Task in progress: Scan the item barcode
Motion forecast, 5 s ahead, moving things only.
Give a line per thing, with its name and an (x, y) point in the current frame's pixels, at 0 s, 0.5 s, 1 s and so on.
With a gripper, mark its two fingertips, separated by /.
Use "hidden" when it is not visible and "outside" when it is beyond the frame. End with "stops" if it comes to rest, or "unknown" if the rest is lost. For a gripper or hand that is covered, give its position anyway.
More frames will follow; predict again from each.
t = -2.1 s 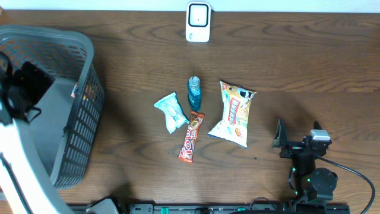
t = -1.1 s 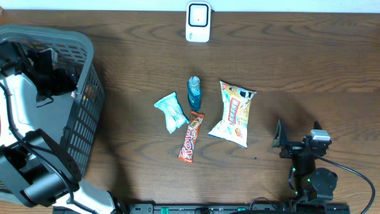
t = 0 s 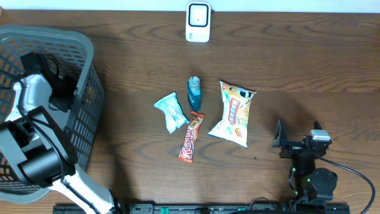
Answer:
small orange tissue pack: (84, 92) (74, 93) (47, 62) (142, 94) (198, 128) (205, 144) hidden hidden hidden (208, 139) (208, 139)
yellow and white snack bag: (234, 114) (234, 114) (234, 114) (234, 114) (234, 114) (234, 114) (236, 112) (238, 110) stops
robot's left gripper: (83, 98)/(85, 95) (67, 96)/(67, 95) (46, 70)/(47, 69) (149, 93)/(151, 93) (197, 130)/(198, 131) (201, 144)/(202, 143) (211, 145)/(212, 145) (210, 140)/(211, 140) (197, 139)/(219, 141) (175, 123)/(205, 124) (87, 48)/(127, 40)

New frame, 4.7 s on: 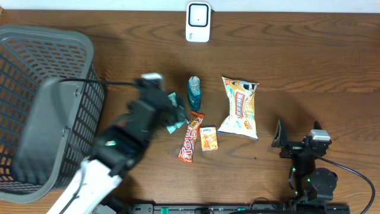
robot's left gripper: (152, 101)/(184, 100) (48, 20)/(98, 12) (37, 46)/(96, 49) (3, 125)/(78, 141) outside/(59, 169) outside/(67, 191) (4, 179)/(76, 189) (14, 166)/(82, 175) (14, 158)/(80, 161) (15, 156)/(72, 165) (22, 148)/(77, 157)

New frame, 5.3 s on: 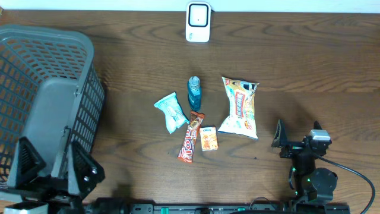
robot's left gripper: (23, 139)/(72, 141) (32, 133)/(76, 129) (78, 113)/(118, 116) (109, 119)/(141, 125) (117, 138)/(146, 142) stops
robot's right gripper: (281, 120)/(313, 122) (281, 120)/(313, 122) (281, 120)/(313, 122) (281, 120)/(313, 122) (280, 120)/(310, 122) (269, 122)/(293, 121) (254, 108)/(279, 107) (212, 97)/(232, 78) (196, 88)/(205, 58) (198, 93)/(200, 64) (193, 100)/(193, 73)

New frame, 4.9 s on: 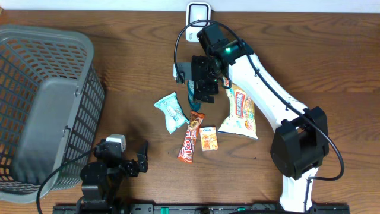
blue mouthwash bottle: (194, 93) (194, 93) (194, 92) (199, 88) (199, 87) (210, 91) (210, 86) stops
robot's right gripper: (193, 101)/(192, 73) (192, 102)/(191, 77) (192, 96)/(193, 81) (197, 88)/(206, 75) (194, 83)/(210, 79) (204, 85)/(221, 84) (204, 79)/(221, 83) (203, 79)/(220, 83) (198, 82)/(221, 87) (195, 83)/(223, 86) (196, 69)/(227, 60)

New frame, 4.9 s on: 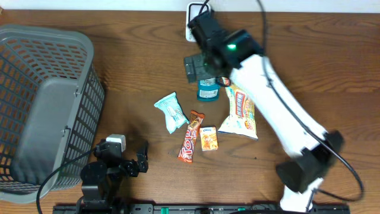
blue mouthwash bottle: (208, 87) (208, 87) (208, 87) (208, 87) (208, 87) (207, 87) (207, 81) (212, 75) (214, 78) (213, 92) (212, 106)
robot's right gripper: (193, 71)/(224, 65) (221, 71)/(252, 61) (253, 78)/(280, 69) (220, 94)/(235, 70) (202, 91)/(213, 68) (195, 89)/(208, 68) (203, 79)/(205, 75) (206, 78)/(211, 74) (214, 76)/(220, 71) (216, 94)/(222, 92) (210, 99)/(215, 97)

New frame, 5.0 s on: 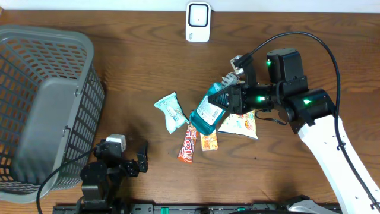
blue mouthwash bottle: (212, 106) (215, 90) (221, 71) (229, 55) hidden hidden (214, 16) (291, 37) hidden hidden hidden
robot's right gripper: (210, 99)/(215, 97) (213, 83)/(220, 80) (217, 66)/(224, 63) (220, 50)/(229, 46) (209, 21)/(217, 17) (197, 6)/(203, 2) (199, 7)/(204, 2) (283, 25)/(290, 21) (363, 76)/(371, 75) outside (379, 93)/outside

